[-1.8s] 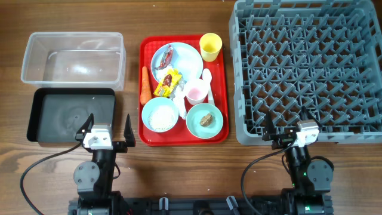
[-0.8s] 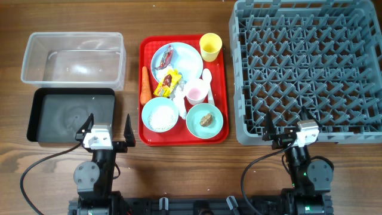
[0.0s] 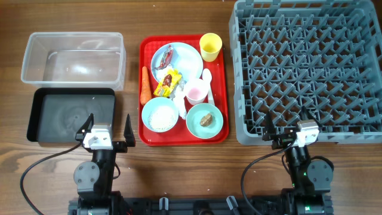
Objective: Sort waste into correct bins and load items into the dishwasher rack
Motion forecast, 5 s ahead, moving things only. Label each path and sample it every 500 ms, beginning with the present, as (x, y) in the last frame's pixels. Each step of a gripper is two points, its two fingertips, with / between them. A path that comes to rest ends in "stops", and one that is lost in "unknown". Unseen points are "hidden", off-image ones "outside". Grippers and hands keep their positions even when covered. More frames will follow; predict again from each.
robot's left gripper: (93, 114)/(126, 115) (88, 115)/(122, 114) (112, 111)/(143, 121) (112, 106)/(145, 121) (124, 85)/(151, 96) (144, 80)/(164, 81) (146, 87)/(170, 88) (146, 87)/(167, 87) (152, 85)/(174, 90) (154, 84)/(172, 88) (163, 86)/(164, 86)

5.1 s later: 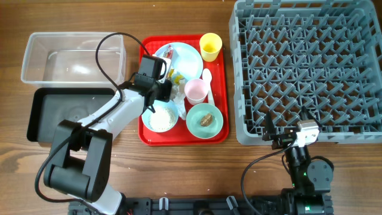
yellow snack wrapper: (171, 80) (168, 65) (108, 48) (62, 49) (60, 69) hidden (57, 67) stops
robot's left gripper: (163, 86)/(163, 86) (161, 72)/(161, 72) (107, 52)/(107, 52) (57, 64)/(57, 64) (55, 66)/(59, 56) (84, 34)/(91, 28) (154, 40)/(166, 40) (152, 27)/(174, 30) (157, 45)/(176, 48) (159, 58)/(176, 61) (158, 57)/(173, 59)

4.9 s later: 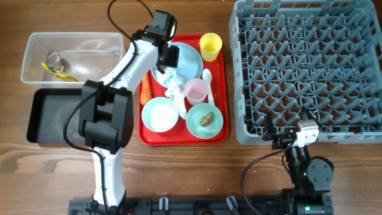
robot's left gripper: (157, 57)/(173, 60) (159, 63)/(172, 65) (158, 59)/(162, 60) (159, 55)/(159, 55) (105, 25)/(105, 25) (82, 54)/(82, 54) (76, 57)/(85, 47) (118, 35)/(145, 24) (153, 56)/(170, 53) (157, 70)/(174, 67) (158, 71)/(176, 68)

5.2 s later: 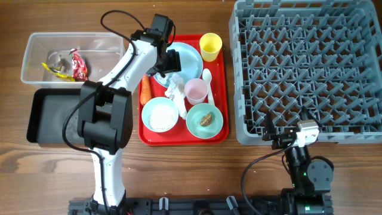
small crumpled white tissue: (165, 74) (165, 74) (164, 73) (164, 72) hidden hidden hidden (86, 69) (97, 75) hidden (100, 76)
robot's left gripper: (157, 71)/(176, 68) (157, 71)/(176, 68) (164, 71)/(170, 70) (162, 55)/(163, 55) (105, 37)/(105, 37) (94, 51)/(94, 50) (90, 59)/(97, 55) (82, 61)/(99, 51) (90, 53)/(105, 43) (134, 60)/(155, 52) (161, 71)/(182, 67)

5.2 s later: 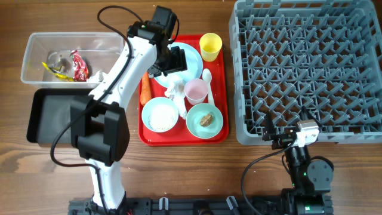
long crumpled white napkin: (177, 95) (177, 95) (177, 95) (176, 91) (150, 75) (105, 63) (94, 68) (103, 64) stops
robot's left gripper: (163, 73)/(183, 69) (167, 81)/(186, 78) (169, 84)/(184, 82) (177, 82)/(177, 82) (160, 57)/(160, 57) (77, 40)/(77, 40) (81, 55)/(85, 51) (86, 54)/(102, 42) (122, 73)/(148, 60) (168, 93)/(168, 93) (170, 102)/(170, 102)

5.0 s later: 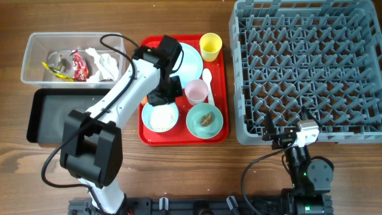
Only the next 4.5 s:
robot's left gripper: (170, 102)/(170, 102) (171, 105)/(171, 105) (175, 108)/(182, 106) (173, 106)/(180, 104) (174, 107)/(179, 106) (174, 109)/(179, 108) (172, 112)/(177, 111) (173, 108)/(178, 107) (175, 110)/(181, 109) (175, 111)/(180, 110)

